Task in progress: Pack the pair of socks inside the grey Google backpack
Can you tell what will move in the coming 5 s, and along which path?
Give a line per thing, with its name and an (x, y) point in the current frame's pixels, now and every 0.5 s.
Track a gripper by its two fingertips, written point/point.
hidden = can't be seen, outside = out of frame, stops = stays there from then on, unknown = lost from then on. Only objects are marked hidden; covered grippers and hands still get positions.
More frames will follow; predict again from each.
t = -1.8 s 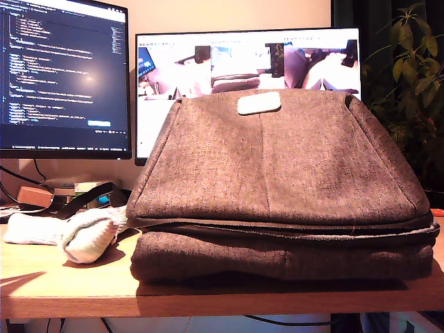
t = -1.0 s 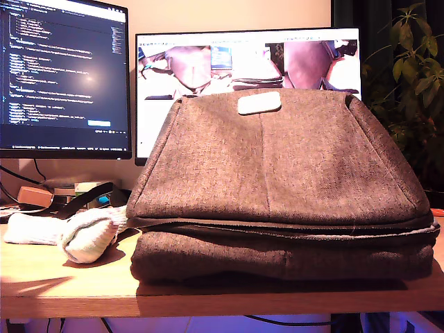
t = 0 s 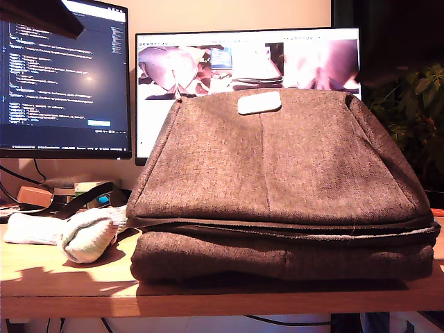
grey backpack: (281, 194) (281, 194) (279, 191) (267, 178) (258, 167) (258, 168) (258, 168) (258, 168) (258, 168) (257, 164) (254, 161)
pair of pastel socks: (80, 233) (80, 233) (80, 233) (80, 233) (80, 233) (80, 233) (80, 233) (80, 234) (78, 223) (86, 142) (131, 55)
left gripper: (77, 37)/(83, 28) (74, 41)/(81, 32) (72, 45)/(78, 36) (69, 49)/(75, 40) (69, 67)/(77, 59) (66, 144)/(90, 134) (46, 215)/(92, 193) (64, 234)/(98, 208) (68, 220)/(90, 204) (77, 125)/(94, 117) (94, 47)/(108, 38)
right gripper: (357, 80)/(365, 83) (338, 107)/(347, 108) (323, 119)/(332, 119) (318, 75)/(325, 76) (314, 41)/(319, 42) (314, 42)/(320, 43) (314, 42)/(320, 43) (314, 42)/(320, 43) (314, 41)/(319, 43) (312, 35)/(317, 37) (309, 29)/(314, 31)

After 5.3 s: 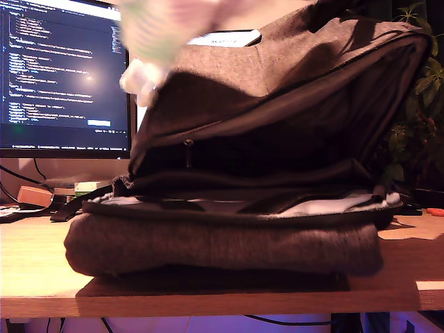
grey backpack: (253, 161) (251, 161) (248, 157) (244, 149) (240, 140) (239, 138) (238, 136) (237, 136) (237, 141) (234, 142) (228, 134)
pair of pastel socks: (179, 24) (254, 116) (276, 139) (261, 117) (246, 95) (250, 99) (259, 109) (262, 113) (260, 121) (255, 119) (248, 98)
left gripper: outside (286, 157)/(293, 144) (275, 141)/(282, 130) (256, 116)/(263, 105) (238, 90)/(245, 81) (231, 88)/(247, 80) (227, 92)/(254, 85) (223, 80)/(255, 73) (214, 75)/(234, 68) (210, 53)/(219, 46) outside

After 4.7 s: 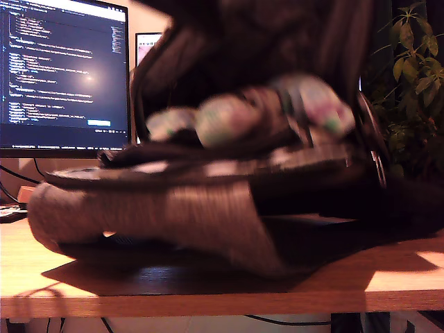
grey backpack: (232, 140) (225, 129) (230, 118) (231, 131) (224, 148) (214, 171) (211, 183) stops
pair of pastel socks: (253, 114) (244, 87) (250, 61) (255, 87) (253, 118) (250, 154) hidden hidden hidden hidden hidden
left gripper: (210, 36)/(219, 29) outside outside (189, 1)/(194, 0) (177, 2)/(182, 0) (165, 6)/(171, 2) (164, 9)/(170, 3) (166, 10)/(172, 3) (160, 11)/(166, 4) (127, 14)/(131, 6) (93, 17)/(96, 8)
right gripper: outside outside outside outside (265, 14)/(273, 14) (260, 48)/(268, 47) (265, 59)/(278, 62) (279, 40)/(299, 49) (291, 24)/(316, 38) outside outside

